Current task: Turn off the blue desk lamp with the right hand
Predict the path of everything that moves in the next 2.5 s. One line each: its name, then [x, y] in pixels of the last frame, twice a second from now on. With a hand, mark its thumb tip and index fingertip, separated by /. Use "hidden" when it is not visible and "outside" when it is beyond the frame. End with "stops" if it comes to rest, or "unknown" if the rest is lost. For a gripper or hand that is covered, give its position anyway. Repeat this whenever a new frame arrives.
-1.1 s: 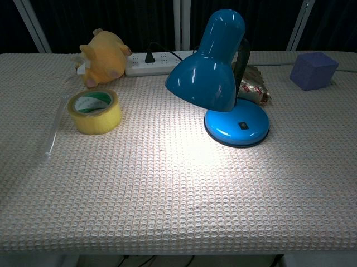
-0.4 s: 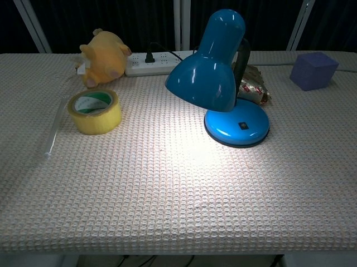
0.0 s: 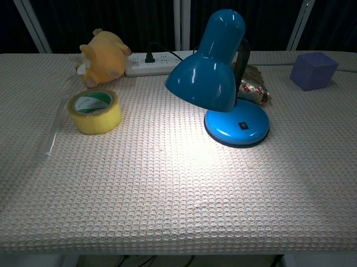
gray robot hand: outside [311, 135]/[274, 103] [287, 145]/[254, 117] [276, 149]/[242, 124] [273, 151]/[237, 125] outside

